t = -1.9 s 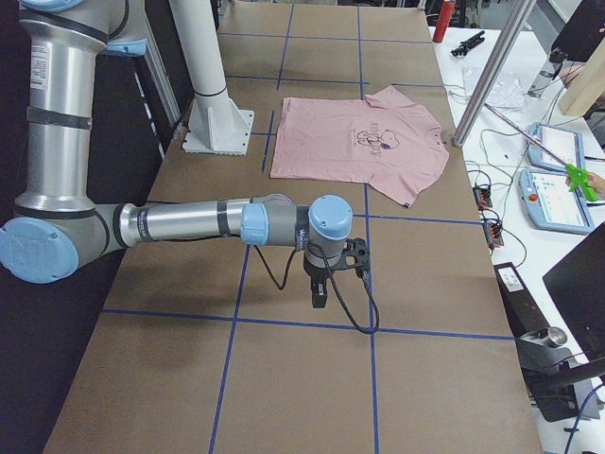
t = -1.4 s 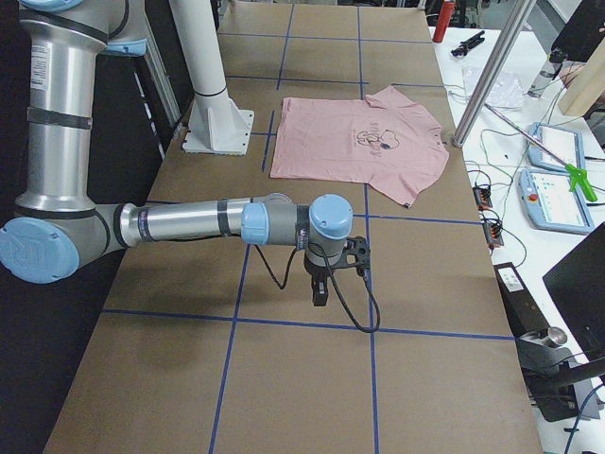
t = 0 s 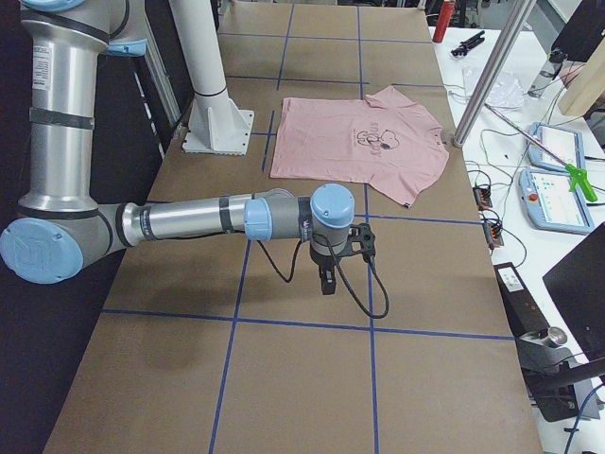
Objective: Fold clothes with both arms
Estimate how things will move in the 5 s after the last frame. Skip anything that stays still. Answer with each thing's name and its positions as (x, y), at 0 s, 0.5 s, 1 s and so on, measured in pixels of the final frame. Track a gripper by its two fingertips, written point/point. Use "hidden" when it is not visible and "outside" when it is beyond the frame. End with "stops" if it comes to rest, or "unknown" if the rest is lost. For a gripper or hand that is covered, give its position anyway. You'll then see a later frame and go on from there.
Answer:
robot's right gripper: (329, 251)/(333, 282) (371, 212)/(375, 237) (397, 199)/(400, 213) (405, 194)/(406, 208) (407, 195)/(407, 207) (408, 197)/(407, 209) (407, 202)/(406, 208) (408, 197)/(408, 198) (396, 166)/(396, 167) (400, 165)/(400, 166) (406, 165)/(406, 165)

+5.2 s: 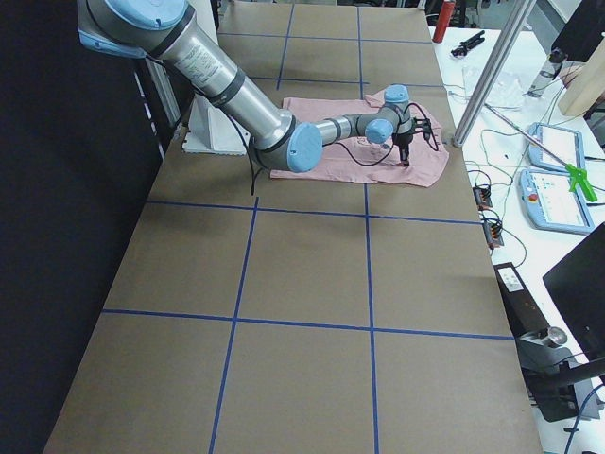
robot's left gripper: outside/(338, 0) (353, 6)/(348, 10) (365, 33)/(364, 38) (374, 68)/(374, 75) (382, 79)/(383, 85) (388, 83)/(388, 89) (390, 88)/(390, 88) (391, 95)/(391, 95) (393, 109)/(393, 109) (397, 110)/(397, 111) (391, 105)/(393, 110)
robot's right gripper: (407, 164)/(407, 165) (411, 155)/(411, 169) (398, 174)/(396, 197) (381, 181)/(379, 205) (379, 183)/(377, 208) (378, 184)/(376, 209) (378, 184)/(376, 208) (379, 184)/(377, 208) (379, 185)/(377, 209) (379, 185)/(377, 209) (370, 172)/(367, 195)

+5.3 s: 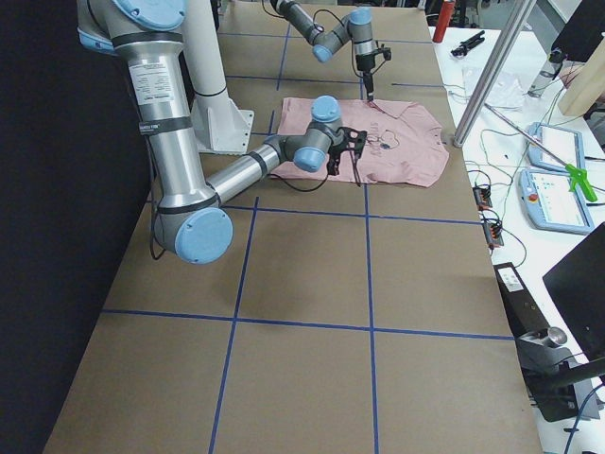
robot's left gripper: (369, 98)/(370, 102) (351, 92)/(352, 96) (350, 92)/(351, 95) (350, 92)/(351, 95) (350, 92)/(351, 95) (350, 92)/(350, 95) (350, 91)/(350, 95) (348, 90)/(349, 93) (314, 88)/(317, 91) (291, 96)/(294, 102) (285, 98)/(288, 103)
robot's right gripper: (344, 151)/(337, 173) (297, 144)/(287, 162) (286, 152)/(274, 169) (285, 159)/(273, 175) (284, 162)/(273, 176) (283, 165)/(271, 179) (280, 169)/(273, 178) (274, 172)/(274, 172) (274, 167)/(273, 167) stops

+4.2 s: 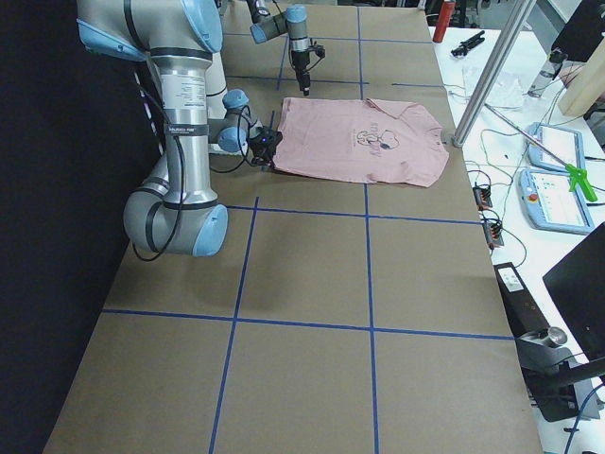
pink T-shirt: (358, 142) (358, 142) (358, 142) (357, 141) (358, 141) (358, 141) (363, 141) (371, 141) (373, 142) stops
robot's left gripper: (301, 92)/(305, 97) (287, 97)/(290, 103) (285, 99)/(288, 103) (283, 100)/(283, 100) (266, 90)/(266, 90) (282, 82)/(282, 82) (332, 86)/(332, 86) (369, 76)/(369, 76) (387, 72)/(387, 73) (396, 86)/(397, 86) (399, 91)/(399, 91)
robot's right gripper: (274, 167)/(274, 167) (274, 167)/(273, 167) (274, 167)/(273, 167) (273, 165)/(273, 166) (259, 155)/(259, 155) (287, 146)/(287, 146) (341, 147)/(341, 148) (385, 153)/(385, 153) (403, 155)/(403, 155) (407, 168)/(407, 169) (407, 173)/(406, 174)

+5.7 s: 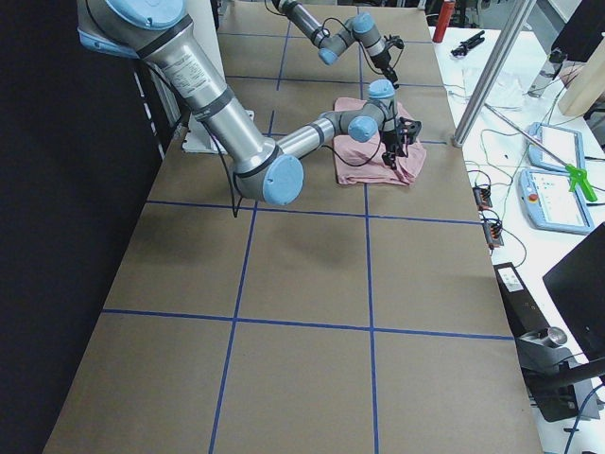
pink T-shirt: (377, 143) (377, 143) (377, 143) (377, 143) (363, 146) (331, 153) (300, 160) stops
robot's left gripper: (394, 86)/(397, 88) (390, 83)/(393, 86) (390, 83)/(393, 86) (390, 83)/(393, 86) (390, 83)/(393, 86) (389, 82)/(392, 85) (365, 86)/(368, 87) (325, 101)/(329, 104) (313, 107)/(316, 112) stops
robot's right gripper: (400, 158)/(394, 169) (358, 163)/(349, 177) (352, 169)/(343, 182) (346, 176)/(343, 181) (327, 174)/(327, 174) (263, 155)/(263, 155) (239, 146)/(236, 151) (283, 137)/(271, 155) (296, 142)/(283, 161) stops

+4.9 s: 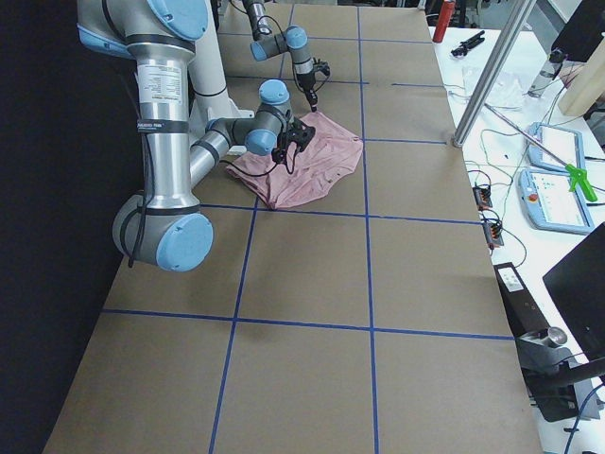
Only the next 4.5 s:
pink T-shirt: (300, 160) (300, 160) (300, 160) (300, 160) (300, 160) (314, 150) (339, 138) (354, 132) stops
robot's left gripper: (314, 111)/(315, 112) (315, 110)/(315, 110) (314, 108)/(317, 113) (314, 111)/(317, 116) (317, 113)/(317, 113) (338, 99)/(338, 99) (384, 100)/(384, 100) (403, 99)/(404, 100) (390, 89)/(392, 92) (386, 85)/(387, 89)
robot's right gripper: (297, 144)/(284, 163) (297, 145)/(284, 163) (297, 146)/(285, 164) (298, 147)/(285, 165) (298, 147)/(285, 166) (299, 147)/(286, 166) (304, 148)/(291, 166) (314, 141)/(302, 160) (322, 132)/(310, 150) (312, 136)/(300, 151)

